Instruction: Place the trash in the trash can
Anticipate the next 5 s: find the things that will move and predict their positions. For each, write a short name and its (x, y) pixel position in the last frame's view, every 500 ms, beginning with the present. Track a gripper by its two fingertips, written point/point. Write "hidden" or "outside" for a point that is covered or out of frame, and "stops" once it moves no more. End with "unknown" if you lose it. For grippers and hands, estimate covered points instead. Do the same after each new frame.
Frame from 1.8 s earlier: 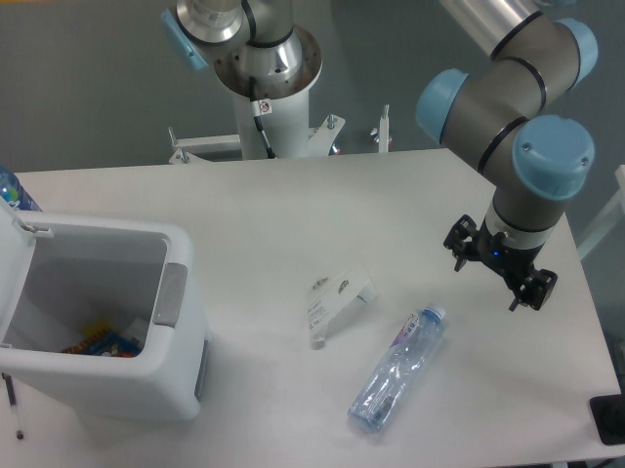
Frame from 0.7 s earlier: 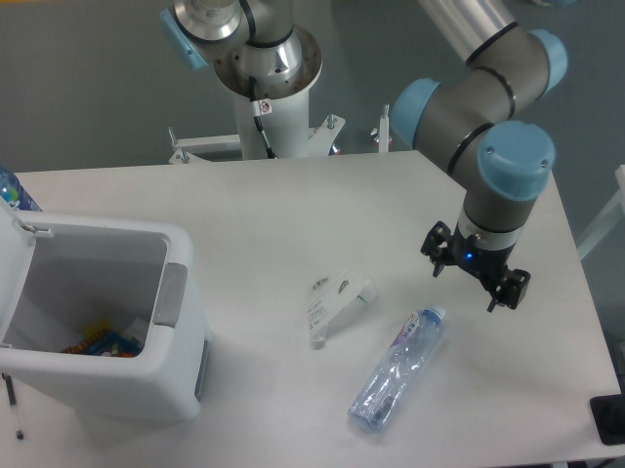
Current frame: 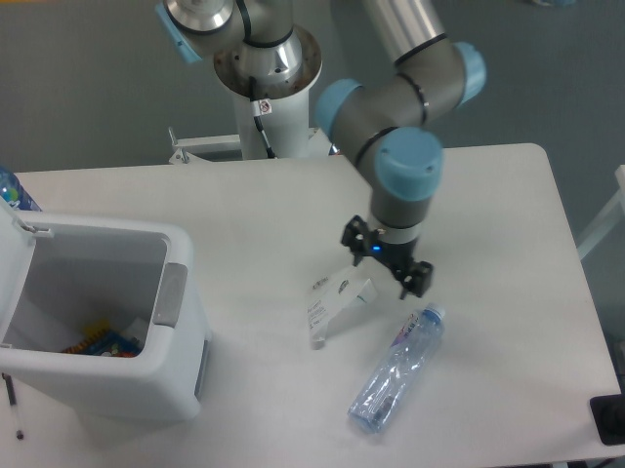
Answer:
white plastic wrapper: (338, 306) (340, 308) (342, 310) (344, 313) (347, 317) (340, 344) (323, 367) (262, 354) (166, 318) (121, 311) (126, 320)
gripper: (406, 290)/(362, 260) (363, 294)/(333, 269) (355, 289)/(342, 278) (367, 285)/(360, 280) (356, 290)/(356, 290) (354, 308)/(354, 308) (337, 333)/(337, 333) (278, 310)/(278, 310) (162, 267)/(162, 267) (135, 269)/(96, 246) (153, 282)/(96, 248)

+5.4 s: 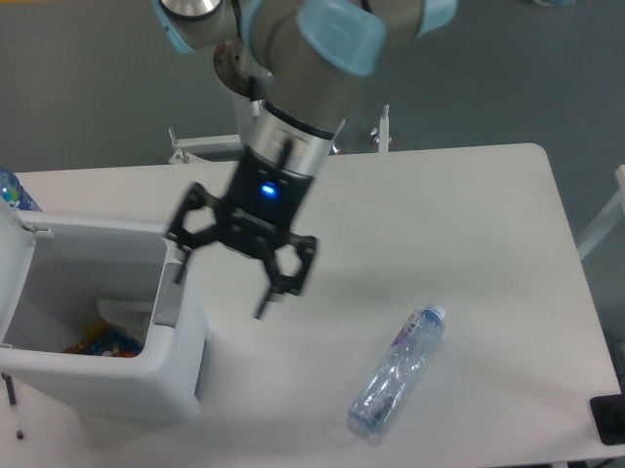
gripper: (261, 314)/(189, 282) (372, 365)/(298, 347) (428, 416)/(358, 405) (422, 424)/(359, 403) (407, 433)/(352, 406) (397, 431)/(345, 404) (390, 430)/(341, 402) (391, 428)/(347, 403) (390, 428)/(349, 404) (382, 422)/(359, 409) (377, 422)/(358, 411)

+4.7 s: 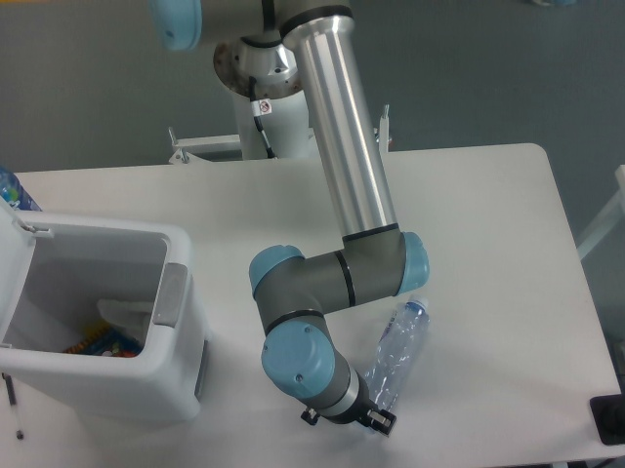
clear plastic bottle: (392, 367) (390, 368) (378, 384) (375, 388) (369, 375) (345, 360) (311, 349) (263, 329) (188, 297) (72, 291) (37, 295)
gripper: (377, 422)/(359, 411) (373, 425)/(354, 414) (376, 430)/(351, 419) (380, 423)/(349, 408) (389, 407)/(354, 389) (362, 392)/(326, 372) (328, 376)/(290, 353) (286, 351)/(244, 322) (202, 315)/(159, 279) (66, 313)/(28, 272) (6, 326)/outside

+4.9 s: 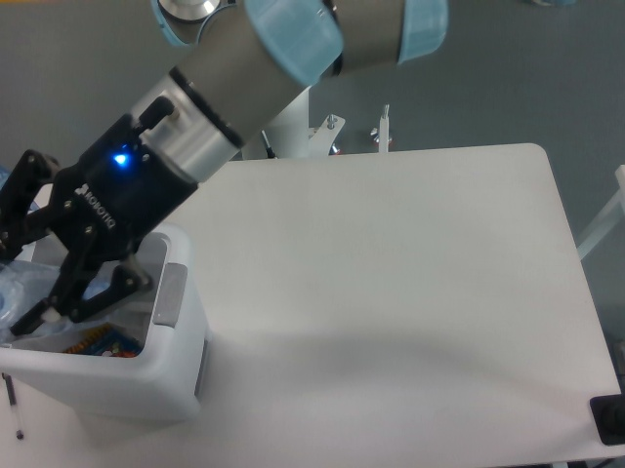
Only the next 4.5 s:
clear plastic bottle: (37, 294) (39, 298) (49, 306) (111, 306) (124, 313) (123, 323) (122, 333) stops
gripper: (9, 325)/outside (5, 324)/outside (27, 328)/(3, 289) (110, 346)/(68, 293) (239, 341)/(176, 285) (429, 314)/(345, 272) (511, 331)/(434, 306) (529, 332)/(460, 310) (510, 301)/(455, 272) (511, 293)/(459, 264)

